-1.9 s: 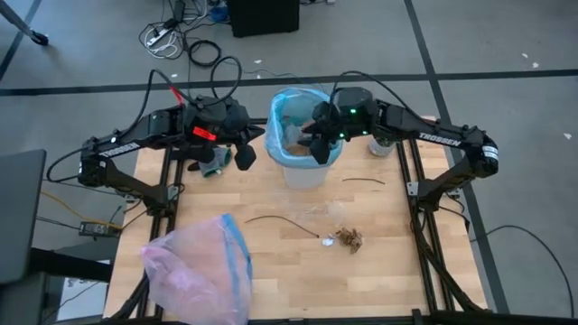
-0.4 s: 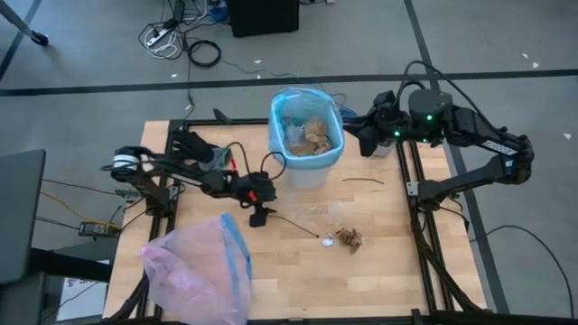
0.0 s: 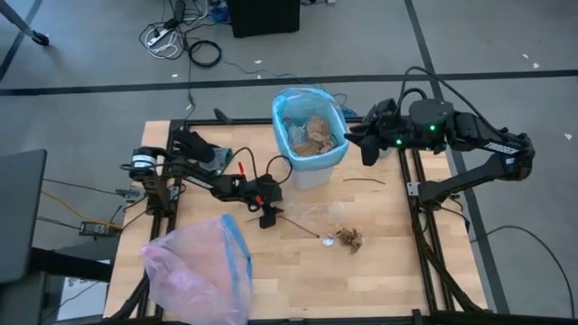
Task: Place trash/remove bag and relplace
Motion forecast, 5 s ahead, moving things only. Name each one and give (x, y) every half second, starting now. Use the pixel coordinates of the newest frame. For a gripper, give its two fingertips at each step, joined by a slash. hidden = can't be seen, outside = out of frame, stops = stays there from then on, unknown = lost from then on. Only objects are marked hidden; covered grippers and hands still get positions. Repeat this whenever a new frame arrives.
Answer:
crumpled brown leaf: (350, 239) (350, 239) (350, 239) (350, 239) (350, 239) (350, 239) (350, 239) (350, 239) (350, 239) (339, 190) (322, 138)
robot's left gripper: (278, 203)/(279, 213) (269, 214)/(269, 215) (267, 180)/(267, 180) (289, 119)/(289, 119) (303, 120)/(306, 129) (289, 101)/(297, 118) (260, 107)/(268, 125) (257, 117)/(265, 135) (252, 123)/(260, 139) (253, 123)/(261, 138) (270, 129)/(277, 146)
robot's right gripper: (344, 134)/(349, 129) (346, 134)/(348, 130) (357, 138)/(359, 136) (353, 153)/(354, 152) (366, 169)/(368, 165) (364, 194)/(371, 184) (359, 241)/(362, 228) (350, 245)/(354, 229) (353, 241)/(353, 240) (338, 202)/(338, 201) (325, 121)/(325, 121)

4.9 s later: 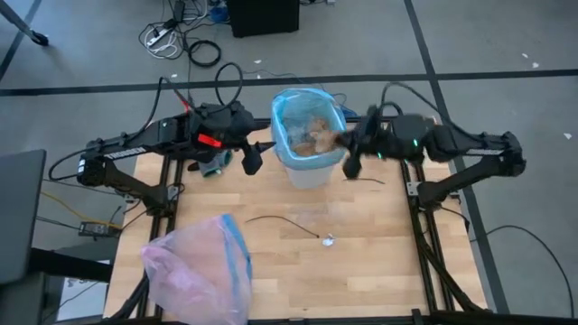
crumpled brown leaf: (327, 141) (303, 126) (302, 124) (307, 125) (312, 126) stops
robot's left gripper: (270, 127)/(276, 144) (267, 135)/(274, 151) (257, 142)/(265, 157) (255, 141)/(263, 155) (251, 144)/(259, 158) (259, 158)/(266, 172) (260, 157)/(265, 172) (262, 156)/(268, 170) stops
robot's right gripper: (330, 135)/(330, 134) (302, 117)/(303, 117) (299, 113)/(306, 103) (309, 101)/(320, 88) (348, 101)/(361, 92) (358, 151)/(369, 143) (356, 173)/(366, 165) (361, 183)/(370, 175) (360, 186)/(368, 178) (357, 190)/(362, 180) (349, 181)/(353, 173)

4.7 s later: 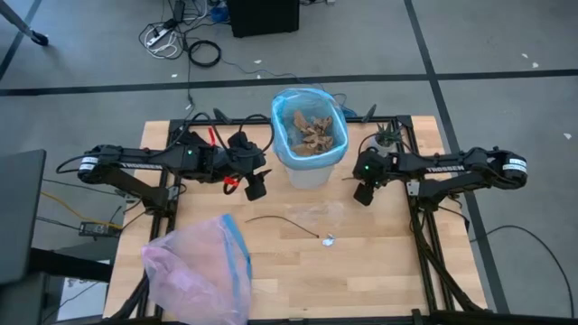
short twig: (363, 179) (363, 179) (363, 179) (355, 186) (347, 194) (327, 153) (308, 119) (302, 123) (301, 125) stops
robot's left gripper: (266, 155)/(271, 170) (264, 156)/(269, 170) (264, 156)/(269, 171) (264, 156)/(269, 170) (262, 152)/(268, 167) (268, 146)/(275, 160) (267, 149)/(274, 162) (265, 155)/(272, 169) (265, 170)/(267, 185) (273, 189)/(272, 204) (280, 201)/(276, 216)
robot's right gripper: (355, 190)/(360, 182) (353, 177)/(356, 169) (358, 184)/(361, 178) (362, 188)/(362, 188) (346, 193)/(346, 193) (330, 147)/(330, 147) (304, 108)/(304, 108) (303, 118)/(305, 114) (328, 108)/(335, 100) (350, 110)/(357, 103) (341, 152)/(346, 146)

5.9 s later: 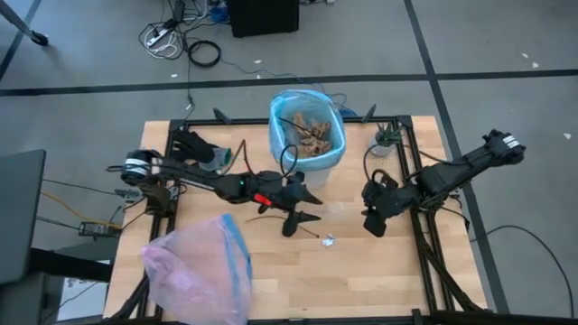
long curved twig: (284, 220) (284, 220) (284, 220) (284, 220) (281, 227) (280, 232) stops
clear plastic wrapper: (309, 214) (309, 214) (309, 214) (309, 214) (305, 218) hidden hidden hidden (310, 130) (310, 135) (308, 138)
robot's left gripper: (322, 204)/(320, 219) (318, 203)/(321, 215) (302, 205)/(307, 216) (294, 208)/(298, 219) (288, 217)/(288, 217) (310, 208)/(310, 208) (323, 132)/(323, 132) (300, 117)/(300, 118) (301, 127)/(302, 129) (297, 125)/(306, 138) (302, 103)/(312, 117)
robot's right gripper: (362, 214)/(364, 207) (366, 218)/(368, 211) (363, 211)/(365, 204) (361, 205)/(363, 199) (360, 204)/(363, 197) (360, 200)/(362, 196) (359, 199)/(361, 195) (359, 202)/(361, 198) (359, 202)/(361, 197) (356, 213)/(358, 209) (342, 219)/(343, 210)

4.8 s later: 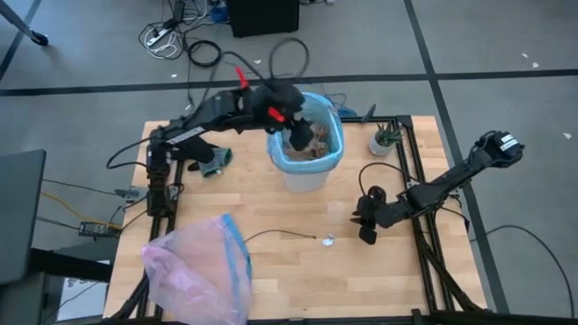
clear plastic scrap: (336, 211) (336, 211) (334, 214) (333, 217) (336, 199) (326, 160) (308, 126) (301, 130) (304, 132) (309, 131) (315, 131)
robot's left gripper: (301, 110)/(312, 123) (293, 114)/(301, 130) (272, 130)/(282, 144) (269, 136)/(280, 150) (257, 140)/(268, 154) (279, 153)/(287, 167) (260, 155)/(268, 170) (255, 165)/(262, 180) (272, 169)/(276, 183) (294, 193)/(292, 207) (319, 206)/(315, 219)
robot's right gripper: (350, 221)/(351, 216) (336, 215)/(338, 200) (335, 219)/(336, 208) (336, 221)/(336, 221) (335, 203)/(335, 203) (341, 155)/(341, 155) (309, 119)/(309, 119) (301, 126)/(303, 120) (316, 113)/(323, 98) (370, 101)/(375, 86) (396, 106)/(399, 90)

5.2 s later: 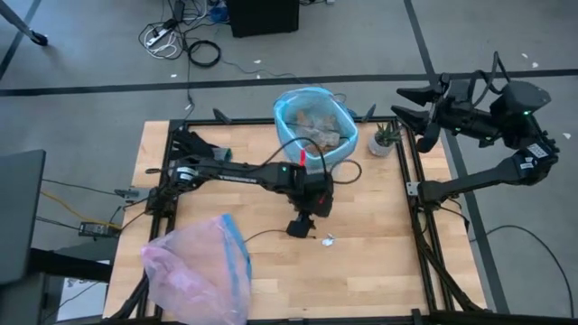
small foil scrap: (328, 241) (328, 241) hidden hidden hidden hidden hidden hidden hidden hidden (304, 136)
robot's left gripper: (319, 217)/(314, 228) (330, 233)/(328, 244) (330, 232)/(332, 243) (327, 232)/(328, 236) (328, 218)/(328, 218) (338, 185)/(338, 186) (321, 147)/(321, 147) (310, 115)/(310, 115) (305, 114)/(306, 117) (302, 112)/(309, 126) (270, 120)/(273, 136)
robot's right gripper: (392, 107)/(397, 91) (391, 111)/(398, 94) (402, 113)/(408, 96) (403, 119)/(406, 103) (401, 130)/(404, 119) (389, 150)/(392, 141) (356, 183)/(359, 176) (331, 221)/(333, 212) (317, 231)/(319, 223) (318, 230)/(319, 221) (316, 237)/(315, 227)

